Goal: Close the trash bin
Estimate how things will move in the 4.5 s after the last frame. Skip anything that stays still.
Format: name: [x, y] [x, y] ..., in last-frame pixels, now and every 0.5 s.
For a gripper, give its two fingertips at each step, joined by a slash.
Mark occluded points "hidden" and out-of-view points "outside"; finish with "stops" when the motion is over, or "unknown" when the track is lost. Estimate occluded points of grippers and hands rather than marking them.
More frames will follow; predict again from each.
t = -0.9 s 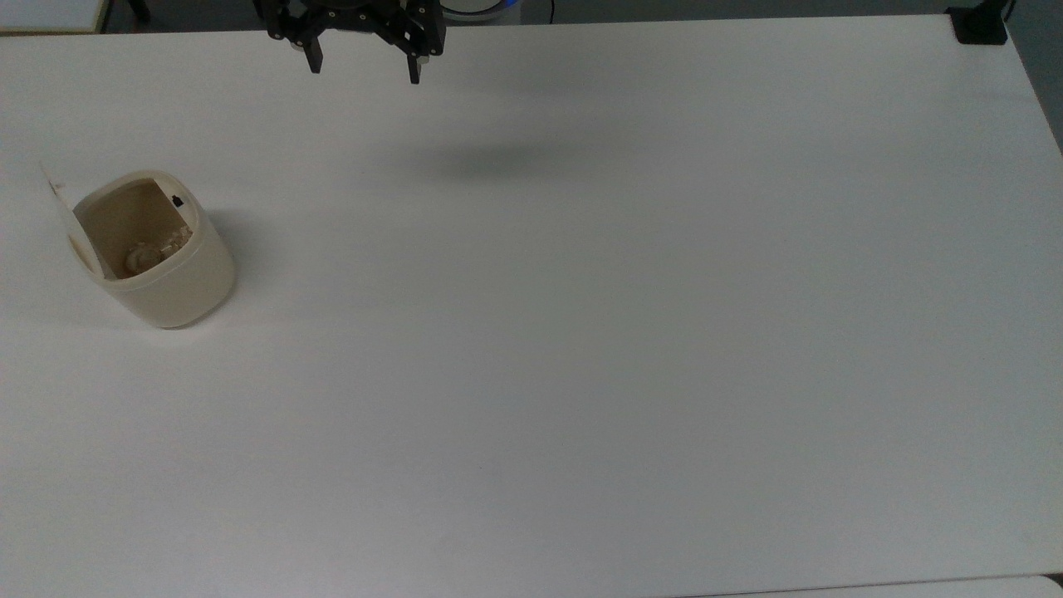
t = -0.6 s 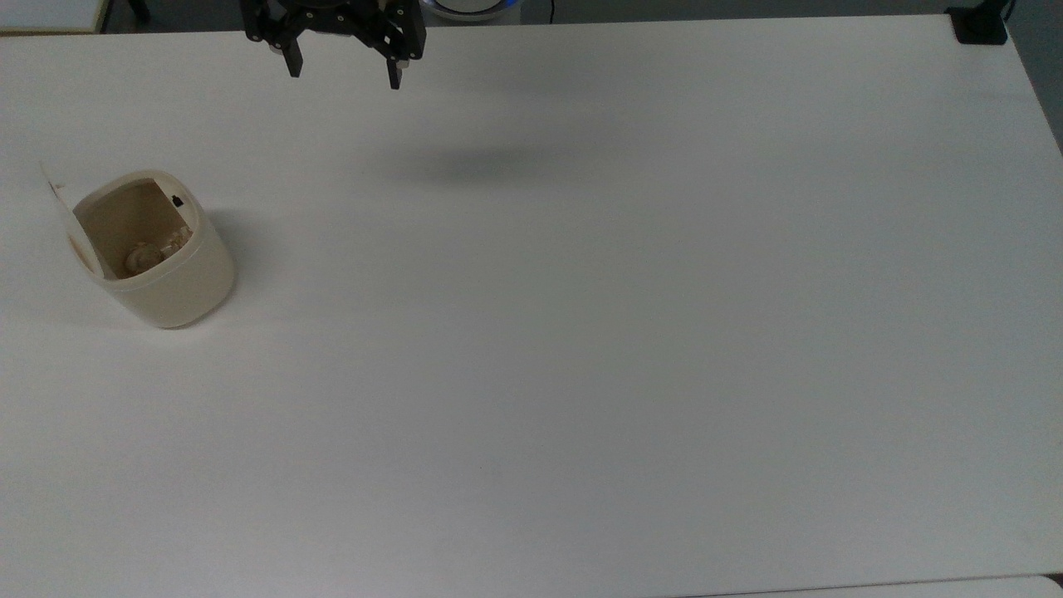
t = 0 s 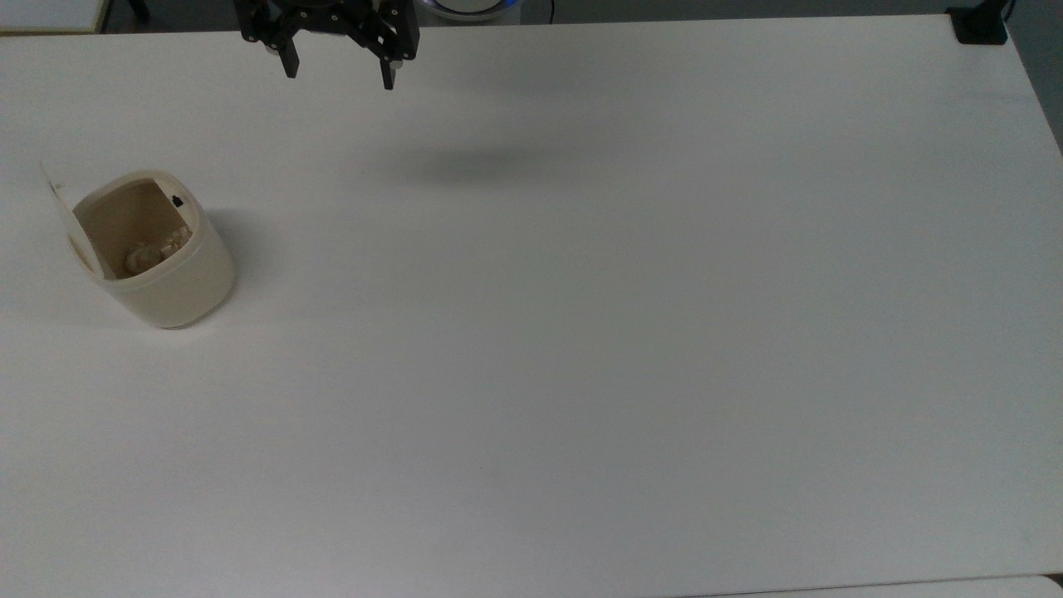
cream trash bin lid: [75, 228] [75, 228] [75, 228] [75, 228] [75, 228] [75, 227] [94, 223] [135, 226] stops
gripper: [298, 71]/[387, 82] [322, 82]/[365, 88] [259, 94]/[285, 110] [116, 129]/[119, 133] [31, 184]/[33, 187] [22, 194]/[24, 197] [84, 203]/[85, 205] [154, 211]/[154, 212] [153, 210]/[154, 211] [179, 134]/[215, 164]

